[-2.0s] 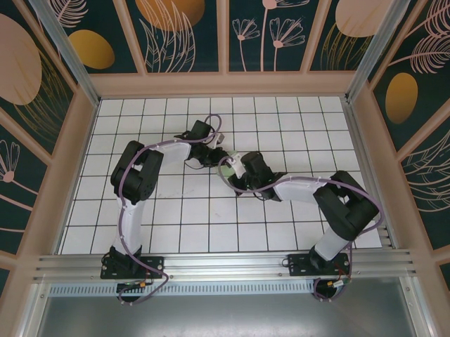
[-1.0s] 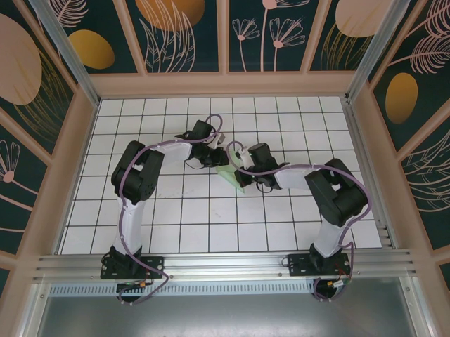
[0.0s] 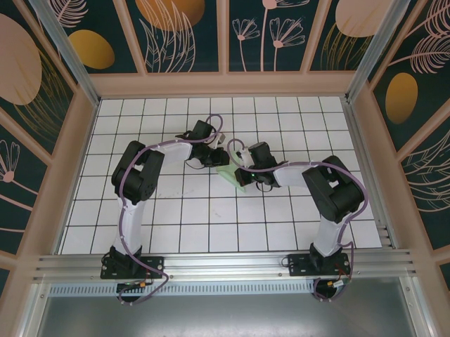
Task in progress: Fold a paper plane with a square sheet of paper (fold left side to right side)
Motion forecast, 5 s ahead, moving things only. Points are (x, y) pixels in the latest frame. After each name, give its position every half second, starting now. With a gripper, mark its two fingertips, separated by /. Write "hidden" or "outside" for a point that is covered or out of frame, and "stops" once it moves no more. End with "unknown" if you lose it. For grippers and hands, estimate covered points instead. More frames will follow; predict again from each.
robot's left gripper: (226, 164)/(229, 163) (223, 163)/(229, 162) (222, 168)/(226, 168) (225, 175)/(230, 174) stops
robot's right gripper: (237, 175)/(237, 174) (237, 175)/(237, 175) (237, 175)/(237, 175) (237, 175)/(237, 175) (237, 175)/(237, 175) (237, 172)/(244, 170) (229, 180)/(235, 179) (229, 188)/(236, 187) (231, 189)/(237, 189) (232, 191)/(238, 191) (240, 195)/(244, 195)

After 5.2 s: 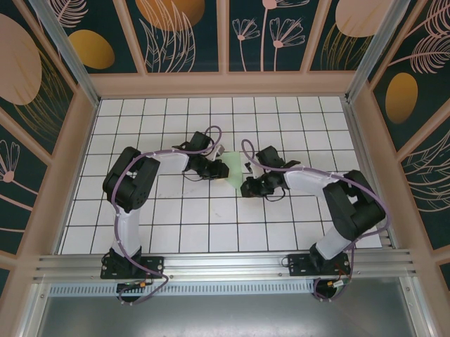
robot's left gripper: (225, 177)/(228, 176) (225, 177)/(228, 176) (224, 176)/(228, 176) (225, 172)/(229, 171) (232, 182)/(235, 182) (236, 184)/(239, 184) (235, 185)/(238, 185) (229, 179)/(232, 178) (219, 170)/(222, 169) (200, 157)/(211, 155) (210, 168)/(220, 165)
robot's right gripper: (242, 194)/(245, 194) (239, 191)/(239, 191) (241, 191)/(241, 192) (242, 192)/(243, 192) (242, 192)/(242, 192) (242, 192)/(242, 192) (242, 192)/(243, 192) (242, 192)/(243, 192) (242, 192)/(243, 192) (241, 183)/(249, 184) (242, 172)/(251, 173)

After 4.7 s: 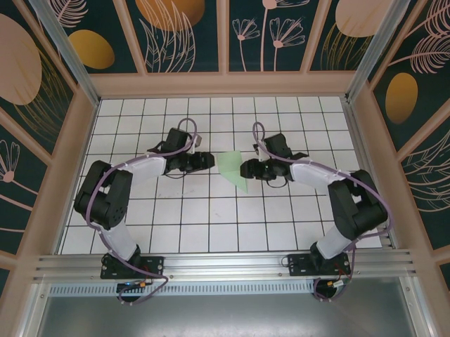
robot's left gripper: (204, 165)/(214, 163) (214, 172)/(224, 169) (220, 171)/(230, 168) (219, 172)/(230, 169) (225, 170)/(229, 169) (226, 171)/(229, 169) (226, 168)/(230, 167) (228, 165)/(232, 163) (228, 163)/(232, 162) (221, 158)/(232, 155) (221, 163)/(230, 161)
robot's right gripper: (242, 173)/(252, 174) (244, 172)/(251, 173) (246, 172)/(251, 173) (246, 173)/(251, 173) (245, 171)/(257, 171) (237, 183)/(251, 180) (236, 186)/(249, 182) (236, 182)/(246, 178) (240, 181)/(245, 179) (239, 180)/(241, 179) (237, 179)/(238, 178)

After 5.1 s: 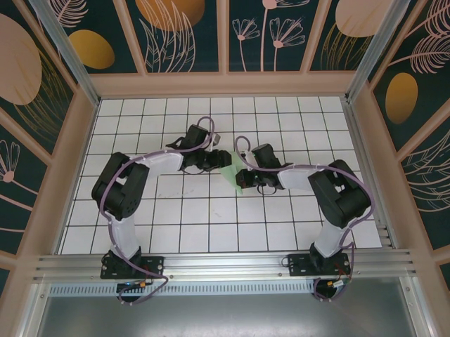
robot's left gripper: (222, 165)/(231, 163) (226, 168)/(233, 166) (228, 166)/(235, 164) (229, 167)/(236, 165) (229, 167)/(236, 165) (229, 167)/(235, 165) (229, 167)/(235, 165) (229, 167)/(235, 165) (229, 167)/(235, 165) (228, 167)/(235, 165) (231, 157)/(237, 155)
robot's right gripper: (237, 180)/(237, 180) (238, 180)/(238, 180) (239, 181)/(239, 181) (238, 180)/(239, 180) (237, 180)/(239, 180) (237, 178)/(242, 179) (238, 169)/(243, 171) (240, 172)/(241, 172) stops

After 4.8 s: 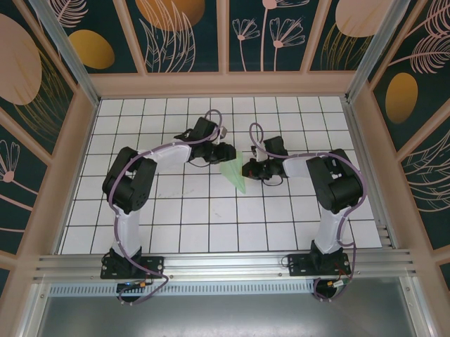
robot's right gripper: (242, 174)/(242, 174) (242, 174)/(242, 174) (242, 174)/(242, 174) (241, 172)/(246, 173) (234, 169)/(239, 170) (231, 180)/(236, 181) (232, 183)/(238, 184) (234, 185)/(239, 185) (237, 186)/(240, 186) (239, 188)/(241, 188) (241, 191)/(244, 191)

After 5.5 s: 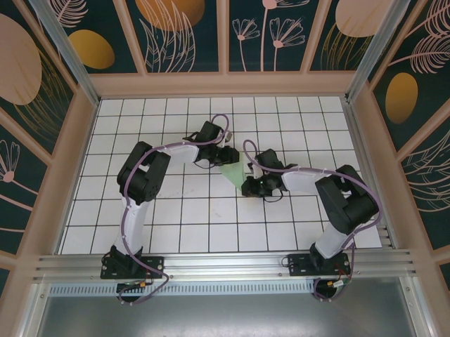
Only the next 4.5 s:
robot's left gripper: (232, 161)/(238, 160) (232, 161)/(238, 160) (232, 161)/(238, 160) (222, 156)/(230, 154) (225, 168)/(231, 167) (235, 178)/(240, 176) (237, 177)/(242, 175) (237, 175)/(242, 173) (237, 175)/(242, 173) (236, 171)/(241, 169)

